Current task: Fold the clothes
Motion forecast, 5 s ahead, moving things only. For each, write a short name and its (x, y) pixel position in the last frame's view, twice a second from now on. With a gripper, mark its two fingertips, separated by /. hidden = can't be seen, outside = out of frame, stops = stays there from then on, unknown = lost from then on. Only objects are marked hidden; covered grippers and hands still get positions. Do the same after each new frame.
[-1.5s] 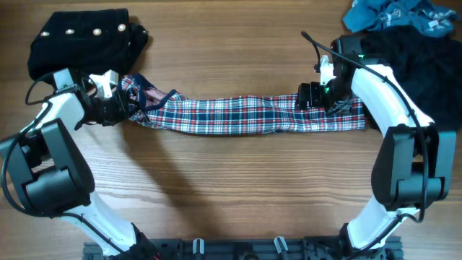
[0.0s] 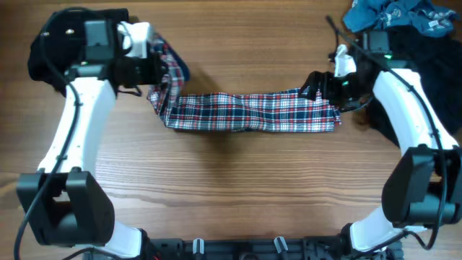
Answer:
plaid garment with navy trim: (234, 105) (241, 106) (248, 106) (242, 105) (235, 104) (234, 105) (231, 105) (229, 103) (218, 101) (208, 99) (204, 97)
robot's left gripper: (166, 67)/(167, 67) (214, 74)/(215, 74) (221, 80)/(222, 80) (186, 60)/(187, 60) (171, 61)/(172, 61) (157, 60)/(157, 60) (154, 60)/(155, 60) (148, 60)/(149, 60) (149, 60)/(150, 60) (150, 59)/(150, 59) (151, 56)/(152, 56)
robot's right gripper: (301, 93)/(329, 101) (315, 89)/(342, 99) (315, 91)/(341, 102) (319, 92)/(348, 101) (315, 104)/(343, 112) (315, 106)/(343, 113) (318, 111)/(320, 112) (319, 109)/(319, 110) (288, 94)/(288, 94) (240, 94)/(241, 94) (239, 98)/(239, 98)

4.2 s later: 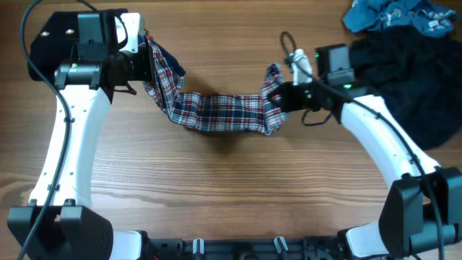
plaid garment with navy trim: (211, 100) (207, 98) (203, 96) (227, 96) (245, 97) (219, 95) (216, 99) (212, 100) (207, 95) stops
robot's left gripper: (149, 59)/(150, 59) (150, 59)/(150, 59) (162, 52)/(163, 52) (178, 51)/(179, 51) (182, 52)/(183, 52) (182, 51)/(183, 51) (182, 51)/(183, 51) (162, 43)/(163, 43) (146, 41)/(147, 41) (147, 45)/(148, 45) (152, 48)/(153, 48)
robot's right gripper: (266, 97)/(267, 97) (234, 98)/(234, 98) (255, 94)/(255, 94) (294, 89)/(294, 89) (311, 88)/(311, 88) (247, 93)/(248, 92) (220, 107)/(241, 102) (221, 96)/(243, 93) (220, 96)/(239, 98) (220, 95)/(221, 95) (213, 93)/(216, 94)

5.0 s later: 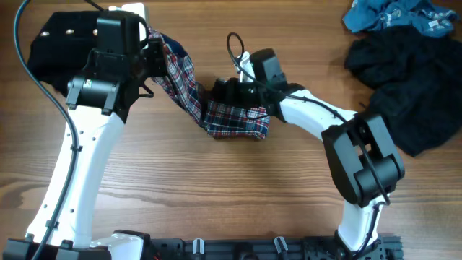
plaid garment with navy trim: (209, 96) (221, 101) (235, 107) (236, 108) (238, 108) (240, 109) (239, 108) (238, 109) stops
robot's left gripper: (152, 48)/(153, 48) (185, 55)/(186, 55) (251, 79)/(251, 79) (256, 99)/(285, 119) (274, 102)/(302, 125) (201, 70)/(237, 80) (142, 68)/(175, 56) (134, 66)/(167, 52) (142, 70)/(174, 56) (157, 71)/(190, 61) (159, 73)/(192, 63)
robot's right gripper: (213, 93)/(216, 94) (265, 29)/(279, 33) (326, 22)/(335, 31) (330, 22)/(338, 30) (328, 25)/(336, 32) (308, 46)/(315, 53) (257, 72)/(257, 72) (225, 87)/(225, 87) (218, 110)/(218, 110) (217, 106)/(218, 106) (220, 72)/(227, 78)

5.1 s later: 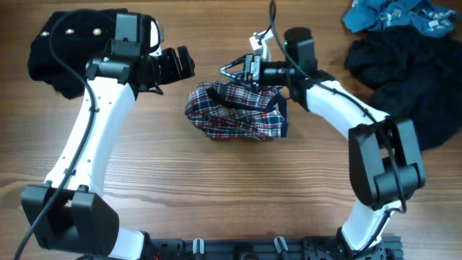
plaid garment with navy trim: (237, 110) (237, 110) (237, 110) (237, 110) (237, 109) (236, 109) (235, 108) (234, 109) (232, 108) (230, 99) (232, 85)
robot's left gripper: (159, 75)/(192, 65) (184, 84)/(216, 81) (217, 95)/(245, 103) (219, 93)/(245, 101) (215, 72)/(244, 81) (166, 54)/(200, 51) (112, 65)/(143, 47) (111, 71)/(142, 53) stops
robot's right gripper: (224, 70)/(230, 76) (262, 56)/(267, 64) (262, 59)/(267, 64) (287, 48)/(288, 51) (287, 48)/(288, 56) (289, 77)/(315, 92) (234, 89)/(264, 101) (212, 116)/(242, 130) (217, 128)/(246, 143) (219, 100)/(243, 118) (236, 98)/(262, 98)

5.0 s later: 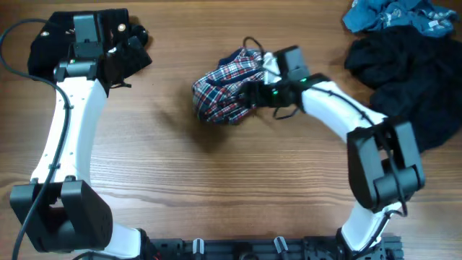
plaid garment with navy trim: (232, 84) (234, 84) (233, 83) (232, 82) (233, 82) (234, 82) (235, 82) (243, 86) (258, 92) stops
robot's left gripper: (111, 72)/(142, 54) (112, 72)/(143, 54) (113, 72)/(144, 53) (119, 71)/(150, 54) (155, 59)/(187, 55) (191, 62)/(214, 64) (207, 68)/(227, 71) (233, 86)/(249, 90) (245, 91)/(263, 83) (224, 82)/(244, 77) (229, 86)/(253, 88)
robot's right gripper: (239, 97)/(265, 96) (256, 86)/(281, 85) (247, 82)/(268, 86) (246, 74)/(268, 72) (252, 85)/(275, 81) (287, 52)/(316, 44) (286, 54)/(316, 47) (288, 49)/(318, 39) stops

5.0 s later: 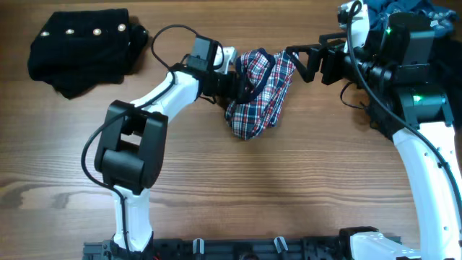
plaid garment with navy trim: (259, 92) (264, 94) (266, 94) (252, 79) (213, 36) (177, 17) (131, 13) (95, 13) (94, 22) (96, 24) (97, 25)
robot's left gripper: (229, 86)/(253, 88) (248, 92)/(264, 93) (266, 92)/(266, 92) (244, 71)/(245, 71) (213, 13)/(214, 13) outside outside outside (67, 11)/(69, 2) (90, 25)/(95, 2) (94, 7)/outside
robot's right gripper: (289, 49)/(319, 39) (288, 50)/(317, 39) (288, 50)/(317, 39) (294, 48)/(324, 37) (296, 49)/(327, 40) (296, 53)/(327, 46) (292, 59)/(321, 55) (291, 61)/(320, 53) (291, 58)/(321, 49) stops

